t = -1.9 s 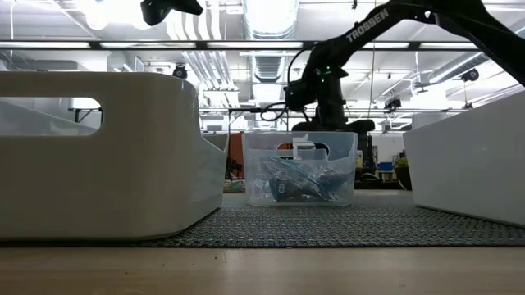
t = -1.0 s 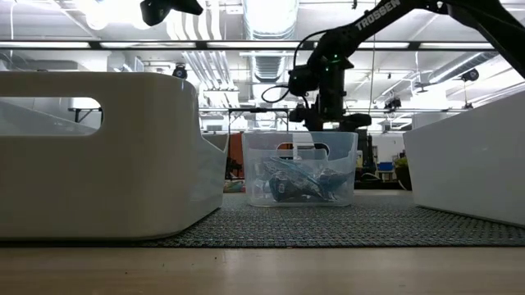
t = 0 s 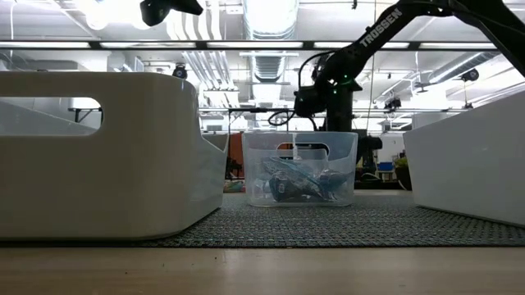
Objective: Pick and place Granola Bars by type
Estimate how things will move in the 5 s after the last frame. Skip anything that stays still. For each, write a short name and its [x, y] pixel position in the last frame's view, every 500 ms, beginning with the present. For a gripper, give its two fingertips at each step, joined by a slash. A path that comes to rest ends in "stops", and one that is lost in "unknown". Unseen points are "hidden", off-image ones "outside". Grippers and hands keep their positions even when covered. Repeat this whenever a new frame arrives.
blue and orange granola bar: hidden hidden hidden hidden hidden hidden [349, 171] [352, 131] [359, 95] [369, 63] [411, 63]
robot's right gripper: [327, 179]/[346, 180] [327, 181]/[346, 182] [325, 180]/[343, 182] [329, 187]/[347, 188] [330, 189]/[348, 190] [338, 191]/[346, 192] [341, 191]/[343, 191] [347, 152]/[349, 152] [350, 84]/[352, 85] [350, 72]/[352, 74] [393, 20]/[394, 24]

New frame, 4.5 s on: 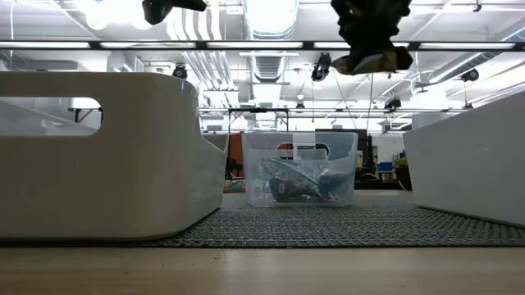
blue and orange granola bar: [369, 63] [411, 63] [452, 64] [485, 72] [484, 113] hidden hidden hidden hidden hidden hidden
robot's left gripper: [205, 9]/[205, 9] [205, 9]/[205, 9] [205, 9]/[205, 9] [207, 12]/[207, 12] [210, 18]/[210, 18] [211, 20]/[211, 20] [211, 20]/[211, 20] [211, 19]/[211, 19] [211, 19]/[211, 19] [216, 11]/[216, 11] [216, 7]/[216, 6]
robot's right gripper: [350, 72]/[352, 74] [393, 20]/[394, 24] [465, 17]/[467, 21] [511, 87]/[517, 88] [503, 128]/[509, 129] [468, 137]/[491, 141] [458, 135]/[491, 142] [465, 116]/[465, 117] [409, 72]/[409, 72] [361, 63]/[361, 64] [349, 35]/[350, 36]

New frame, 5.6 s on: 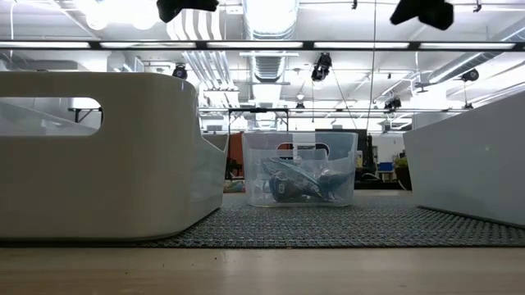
robot's left gripper: [216, 9]/[217, 6] [220, 30]/[226, 18] [226, 59]/[233, 51] [231, 110]/[237, 106] [230, 147]/[235, 146] [228, 170]/[233, 170] [224, 182]/[231, 182] [223, 189]/[229, 190] [221, 189]/[224, 190] [220, 189]/[223, 190] [216, 187]/[218, 187]
robot's right gripper: [392, 24]/[392, 25] [403, 15]/[403, 15] [406, 35]/[406, 35] [409, 48]/[410, 48] [410, 49]/[410, 49] [409, 49]/[409, 49] [409, 49]/[409, 49] [410, 52]/[410, 52] stops

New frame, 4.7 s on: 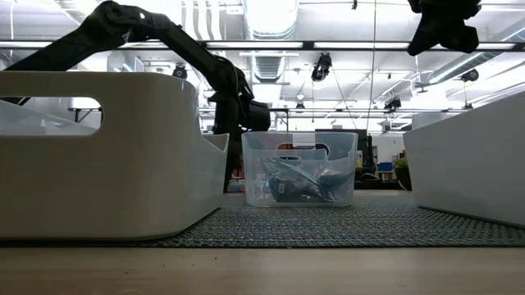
blue and orange granola bar: [235, 186] [234, 171] [233, 156] [243, 130] [270, 88] [297, 45] [330, 16] [357, 2] [371, 0] [393, 0] hidden
robot's left gripper: [217, 189]/[219, 189] [219, 180]/[221, 180] [223, 155]/[226, 154] [225, 134]/[227, 131] [248, 97]/[250, 93] [278, 56]/[279, 49] [330, 18]/[332, 6] outside [375, 5]/outside outside outside
robot's right gripper: [410, 55]/[411, 55] [410, 55]/[411, 55] [410, 55]/[411, 55] [411, 55]/[411, 55] [411, 52]/[411, 52] [411, 51]/[412, 52] [412, 50]/[412, 51] [421, 36]/[421, 37] outside outside outside

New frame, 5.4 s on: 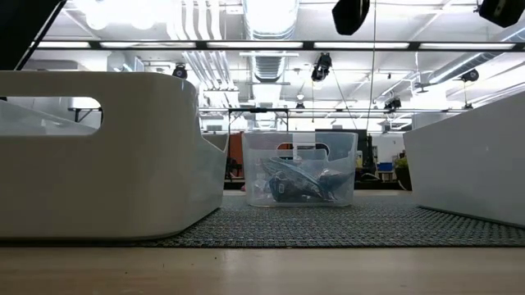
blue and orange granola bar: hidden hidden hidden [479, 42] [478, 47] [480, 47] [478, 60] hidden hidden hidden hidden
robot's left gripper: outside outside outside [465, 55]/[472, 41] [464, 62]/[470, 50] [470, 57]/[476, 45] [461, 76]/[469, 62] [455, 75]/[466, 57] [454, 49]/[454, 47] outside outside

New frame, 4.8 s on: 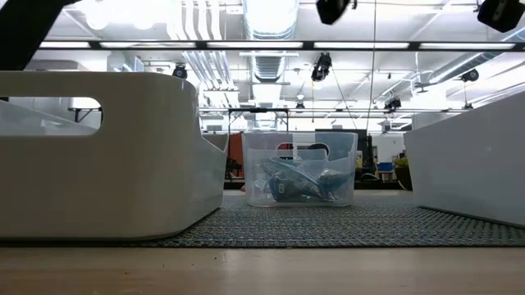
robot's left gripper: outside outside outside [218, 18]/[218, 18] [200, 23]/[200, 23] [196, 27]/[196, 27] stops
robot's right gripper: outside outside [412, 9]/[412, 9] [369, 24]/[369, 24] [356, 19]/[356, 19] [347, 45]/[347, 45] [330, 73]/[330, 73] [325, 76]/[325, 76] [330, 90]/[330, 90] [332, 118]/[333, 118] [330, 145]/[330, 146]

